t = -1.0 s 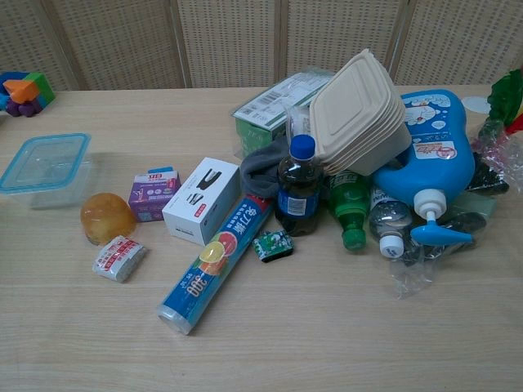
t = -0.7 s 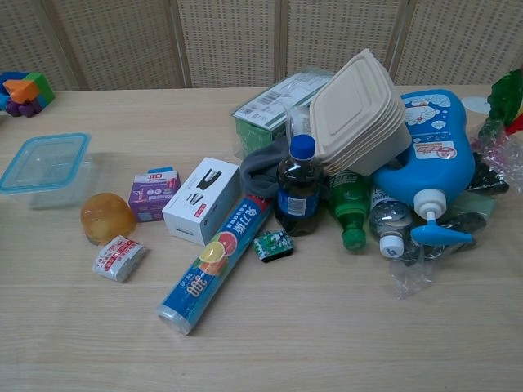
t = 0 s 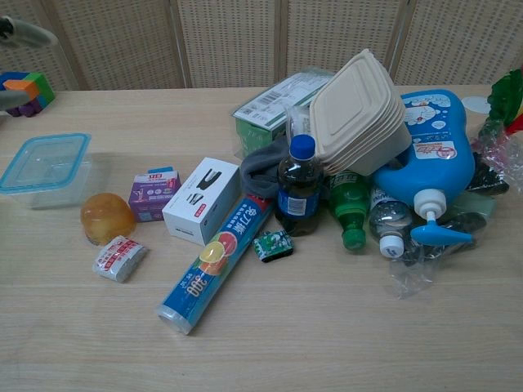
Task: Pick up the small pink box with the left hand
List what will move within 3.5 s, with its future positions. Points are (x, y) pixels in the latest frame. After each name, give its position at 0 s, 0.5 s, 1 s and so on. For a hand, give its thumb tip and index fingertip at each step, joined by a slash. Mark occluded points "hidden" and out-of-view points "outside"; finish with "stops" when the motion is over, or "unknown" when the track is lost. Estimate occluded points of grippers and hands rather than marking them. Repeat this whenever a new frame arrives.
small pink-purple box: (154, 197) (154, 197) (154, 197) (154, 195) (154, 192) (152, 173) (133, 81) (107, 1)
left robot hand: (28, 96)/(56, 41) (103, 182)/(131, 129) (134, 203)/(158, 152) (169, 213)/(192, 163) (169, 207)/(180, 183) (169, 180)/(177, 167) (152, 83)/(162, 71) outside

